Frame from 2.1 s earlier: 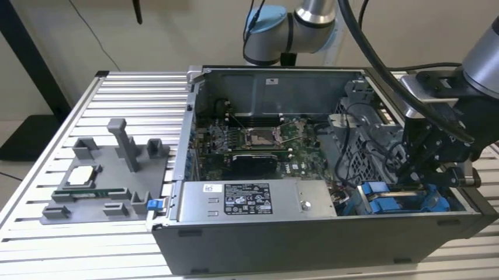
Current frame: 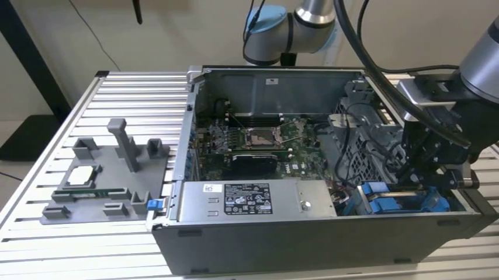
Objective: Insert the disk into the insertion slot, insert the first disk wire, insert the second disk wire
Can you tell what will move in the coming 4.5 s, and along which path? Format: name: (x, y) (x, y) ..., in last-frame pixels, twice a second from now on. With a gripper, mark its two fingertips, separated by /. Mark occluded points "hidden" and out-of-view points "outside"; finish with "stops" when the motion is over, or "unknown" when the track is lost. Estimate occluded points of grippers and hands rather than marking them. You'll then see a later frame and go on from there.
gripper: (404, 178)/(404, 178) (404, 179)/(404, 179) (404, 179)/(404, 179) (396, 153)/(421, 201) (396, 153)/(421, 200) (398, 149)/(423, 197) (401, 144)/(427, 192) (403, 140)/(429, 188) (405, 137)/(432, 185) (407, 134)/(434, 183)

